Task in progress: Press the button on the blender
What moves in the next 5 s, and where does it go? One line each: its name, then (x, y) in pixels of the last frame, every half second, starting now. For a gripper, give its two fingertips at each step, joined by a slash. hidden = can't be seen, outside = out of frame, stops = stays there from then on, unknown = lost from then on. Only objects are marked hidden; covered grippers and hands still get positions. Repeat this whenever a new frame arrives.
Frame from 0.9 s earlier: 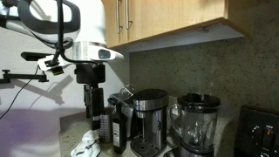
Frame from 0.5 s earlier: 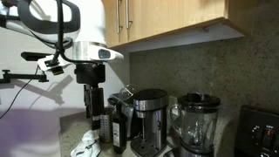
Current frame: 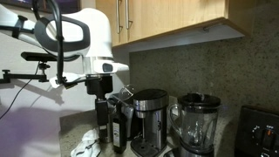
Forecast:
gripper: (105, 136)/(102, 123) (135, 152)/(132, 136) outside/(156, 149) outside outside outside outside stops

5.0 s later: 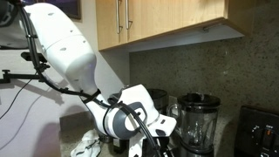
gripper: outside outside outside outside outside outside outside outside (164, 154)/(164, 154) (147, 146)/(147, 145) (128, 131)/(128, 131)

